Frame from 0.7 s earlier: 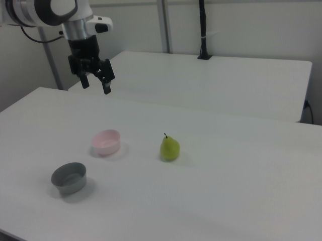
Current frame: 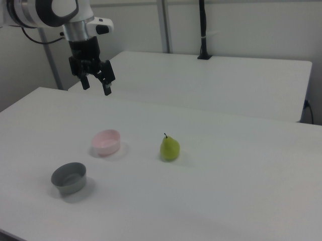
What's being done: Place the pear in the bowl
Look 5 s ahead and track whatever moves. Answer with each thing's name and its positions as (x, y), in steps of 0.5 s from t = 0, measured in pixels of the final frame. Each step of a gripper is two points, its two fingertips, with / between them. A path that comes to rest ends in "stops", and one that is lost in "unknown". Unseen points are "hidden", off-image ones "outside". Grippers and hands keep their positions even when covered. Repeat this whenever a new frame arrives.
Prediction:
green pear: (170, 149) (170, 149) (170, 149) (170, 149) (170, 149) (171, 149) (172, 149) (149, 139) (125, 130) (111, 126) (109, 131)
gripper: (109, 94)/(89, 89) (112, 95)/(89, 92) (146, 103)/(124, 101) (172, 125)/(151, 123) (180, 141)/(159, 139) (179, 149)/(162, 147) (177, 149)/(163, 147) (176, 145)/(162, 143) (139, 130)/(125, 131) (108, 127)/(94, 128) (110, 135)/(96, 137)

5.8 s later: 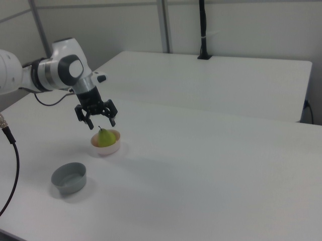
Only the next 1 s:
gripper: (114, 126)/(94, 129) (117, 102)/(97, 100) (112, 89)/(91, 85)

